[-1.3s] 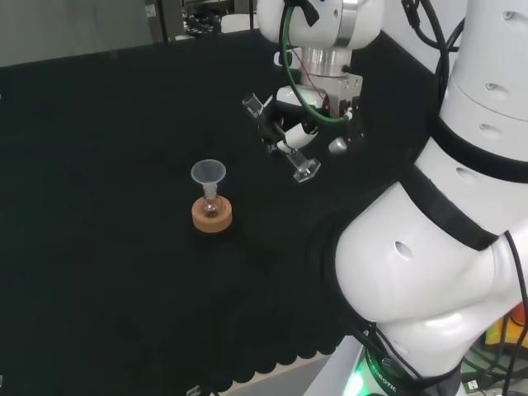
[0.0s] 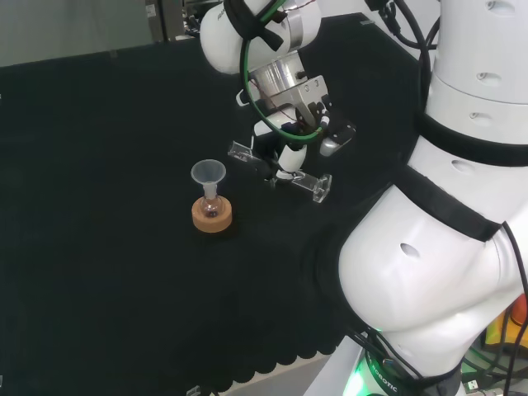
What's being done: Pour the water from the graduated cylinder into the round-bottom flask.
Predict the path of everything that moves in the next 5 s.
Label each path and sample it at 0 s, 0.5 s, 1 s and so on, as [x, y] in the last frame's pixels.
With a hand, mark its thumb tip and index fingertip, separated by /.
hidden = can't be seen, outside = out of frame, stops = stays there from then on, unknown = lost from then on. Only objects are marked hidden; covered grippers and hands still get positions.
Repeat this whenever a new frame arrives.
clear glass graduated cylinder: [280, 170] [276, 171] [271, 172] [268, 172] [267, 171] [267, 169] [268, 167] stops
white and black robot hand: [274, 184]/[261, 165] [271, 186]/[257, 167] [268, 187]/[252, 168] [265, 188]/[249, 169] [264, 189]/[247, 167] [265, 188]/[247, 166] [267, 185]/[248, 164] stops

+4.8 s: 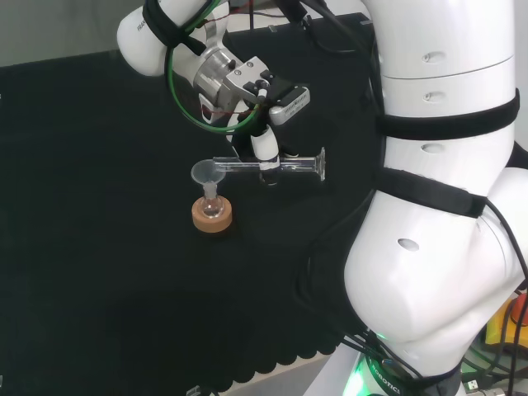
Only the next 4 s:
clear glass graduated cylinder: [270, 165] [271, 164] [271, 163] [270, 163] [264, 163] [257, 162] [255, 158] [257, 154] [261, 151]
white and black robot hand: [270, 182]/[248, 162] [271, 182]/[249, 161] [272, 181]/[250, 160] [270, 181]/[248, 160] [264, 181]/[242, 160] [257, 180]/[236, 159] [255, 176]/[234, 155] [255, 171]/[238, 150] [257, 168]/[242, 147]

